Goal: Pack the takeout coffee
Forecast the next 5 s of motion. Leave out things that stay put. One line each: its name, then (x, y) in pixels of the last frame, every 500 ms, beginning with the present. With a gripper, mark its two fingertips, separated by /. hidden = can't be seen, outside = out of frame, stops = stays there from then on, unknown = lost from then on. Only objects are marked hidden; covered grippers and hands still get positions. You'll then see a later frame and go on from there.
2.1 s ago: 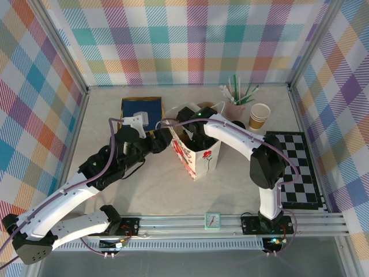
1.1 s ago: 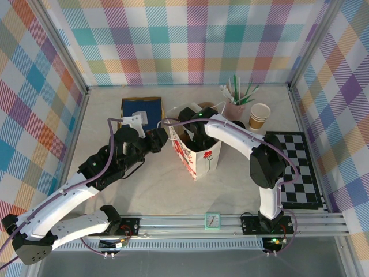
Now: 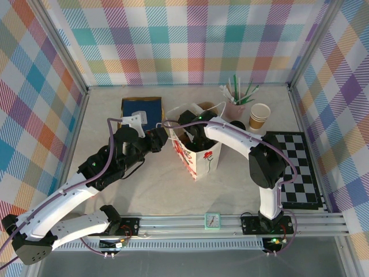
robot's left gripper: (160, 130)/(165, 129) (160, 130)/(165, 129) (158, 129)/(163, 128) (157, 129)/(162, 128) (157, 129)/(162, 128) (157, 129)/(162, 127) (156, 128)/(161, 127) (151, 127)/(158, 125) (137, 112)/(148, 108) (158, 113)/(170, 112) (165, 114)/(174, 113)

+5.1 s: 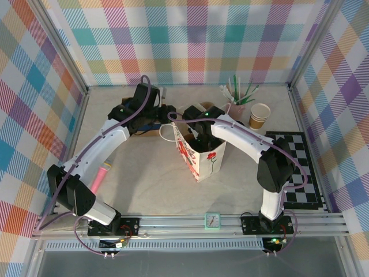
robot's left gripper: (167, 114)/(174, 114) (169, 114)/(172, 113) (168, 114)/(171, 114) (167, 115)/(170, 115) (165, 114)/(169, 114) (164, 113)/(167, 113) (164, 112)/(167, 112) (162, 113)/(165, 113) stops

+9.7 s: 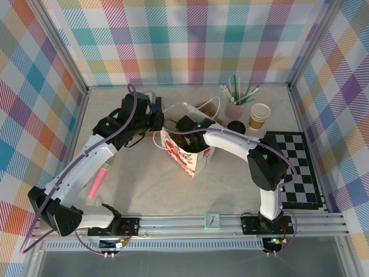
robot's left gripper: (159, 118)/(162, 118) (158, 118)/(162, 117) (160, 116)/(163, 116) (159, 116)/(163, 116) (156, 117)/(165, 116) (155, 116)/(164, 116) (155, 116)/(164, 115) (154, 117)/(164, 116) (151, 117)/(165, 116) (145, 113)/(163, 111) (143, 111)/(161, 109)
robot's right gripper: (187, 160)/(202, 153) (187, 161)/(202, 153) (187, 161)/(202, 154) (187, 161)/(201, 154) (185, 159)/(199, 153) (184, 159)/(199, 152) (184, 159)/(198, 151) (182, 160)/(199, 151) (184, 159)/(202, 150) (182, 151)/(201, 142) (182, 144)/(201, 133)

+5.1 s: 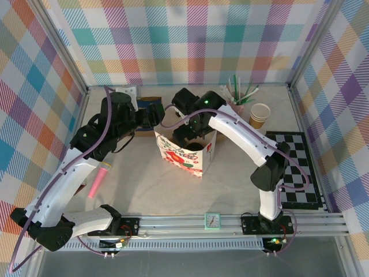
green wrapped straw: (243, 99) hidden hidden (243, 99) (242, 100) (242, 100) (241, 101) (239, 99) (239, 98) (240, 93) (239, 87)
robot's left gripper: (143, 110)/(161, 108) (141, 108)/(160, 106) (135, 113)/(155, 111) (117, 123)/(127, 112) (123, 132)/(132, 121) (120, 134)/(130, 124) (119, 135)/(129, 124) (118, 132)/(128, 122) (117, 129)/(128, 119) stops
robot's right gripper: (182, 143)/(202, 131) (182, 128)/(203, 115) (227, 101)/(253, 96) (254, 97)/(270, 102) (250, 98)/(260, 101) (248, 99)/(256, 102) (250, 101)/(251, 102) (249, 96)/(250, 96) (248, 94)/(250, 95) (249, 89)/(251, 89) (249, 85)/(251, 85)

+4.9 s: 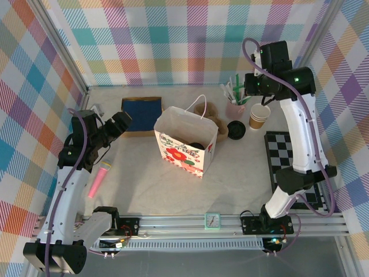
green wrapped straw: (243, 86) (224, 89) (206, 93) (193, 110) (184, 121) (180, 125) (178, 129) (176, 132) (175, 134) hidden hidden
robot's left gripper: (117, 127)/(127, 117) (116, 126)/(127, 117) (116, 126)/(127, 117) (116, 126)/(127, 117) (115, 126)/(126, 117) (115, 128)/(126, 118) (116, 129)/(127, 120) (118, 131)/(129, 122) (119, 131)/(130, 123) (120, 132)/(131, 123) (125, 129)/(137, 120)
robot's right gripper: (249, 85)/(251, 85) (240, 87)/(243, 87) (226, 93)/(228, 93) (211, 105)/(213, 104) (195, 115)/(197, 114) (187, 116)/(189, 115) (184, 119)/(185, 118) (179, 122)/(181, 121) (175, 126)/(178, 124) (170, 121)/(178, 116) (184, 117)/(197, 109)

